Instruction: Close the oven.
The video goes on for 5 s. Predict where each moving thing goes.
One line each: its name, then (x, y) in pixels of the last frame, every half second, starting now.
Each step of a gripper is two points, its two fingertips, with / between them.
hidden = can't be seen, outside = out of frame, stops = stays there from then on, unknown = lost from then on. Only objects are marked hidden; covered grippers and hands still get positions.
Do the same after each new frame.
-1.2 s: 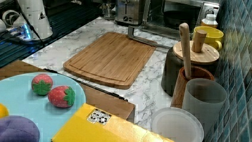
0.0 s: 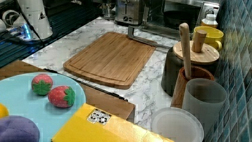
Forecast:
toaster oven glass door: (161, 35) (161, 35) (161, 35) (161, 35) (161, 35) (161, 35) (161, 35) (161, 34) (161, 32) (163, 27) (166, 21)
robot gripper: outside outside (132, 31)/(148, 34) (133, 33)/(148, 36) (133, 36)/(148, 39) (137, 35)/(150, 37) (140, 35)/(152, 38) (142, 36)/(152, 38) (144, 33)/(153, 35) (147, 24)/(156, 26) (153, 10)/(161, 13)

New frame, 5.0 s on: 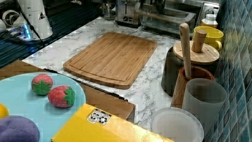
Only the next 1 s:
toaster oven glass door: (166, 21) (169, 18) (171, 16)

